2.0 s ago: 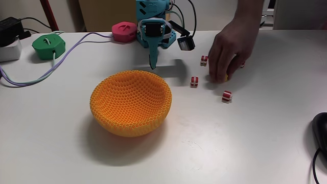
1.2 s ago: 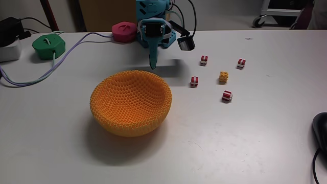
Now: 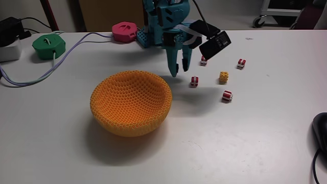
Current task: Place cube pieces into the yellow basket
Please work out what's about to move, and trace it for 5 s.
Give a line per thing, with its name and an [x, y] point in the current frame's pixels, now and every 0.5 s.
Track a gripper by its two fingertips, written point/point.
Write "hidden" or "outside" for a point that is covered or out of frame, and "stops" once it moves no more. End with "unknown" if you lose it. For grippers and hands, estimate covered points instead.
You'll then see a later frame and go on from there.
red and white cube: [195, 81] [195, 81] [189, 77] [142, 104] [127, 114] [132, 112] [136, 111] stops
red and white cube: [227, 96] [227, 96] [227, 96] [227, 96] [227, 96] [227, 96] [211, 98] [170, 102] [129, 106] [117, 109] [123, 110]
teal robot gripper: [174, 77]/[185, 71] [183, 87]/[198, 80] [184, 82]/[193, 78] [150, 73]/[178, 72] [157, 78]/[188, 77] [191, 94]/[213, 87] [200, 97]/[220, 90] [171, 83]/[198, 80] [143, 68]/[176, 71] [146, 62]/[179, 65] [172, 63]/[198, 61]

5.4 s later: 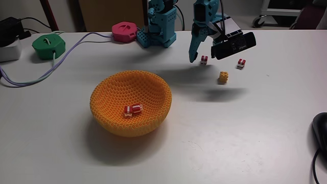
red and white cube: [204, 60] [200, 60] [184, 59] [149, 93] [132, 115] stops
teal robot gripper: [192, 63]/[214, 58] [188, 66]/[205, 61] [176, 65]/[188, 62] [155, 70]/[178, 69] [201, 62]/[225, 53] [235, 62]/[251, 49] [234, 73]/[247, 61] [237, 63]/[246, 57] [236, 58]/[242, 53] [231, 62]/[239, 57] [228, 66]/[236, 61]

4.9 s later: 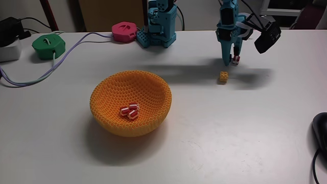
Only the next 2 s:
teal robot gripper: [227, 66]/[237, 59] [236, 58]/[241, 54] [235, 58]/[246, 51] [233, 66]/[244, 57] [235, 70]/[242, 64]

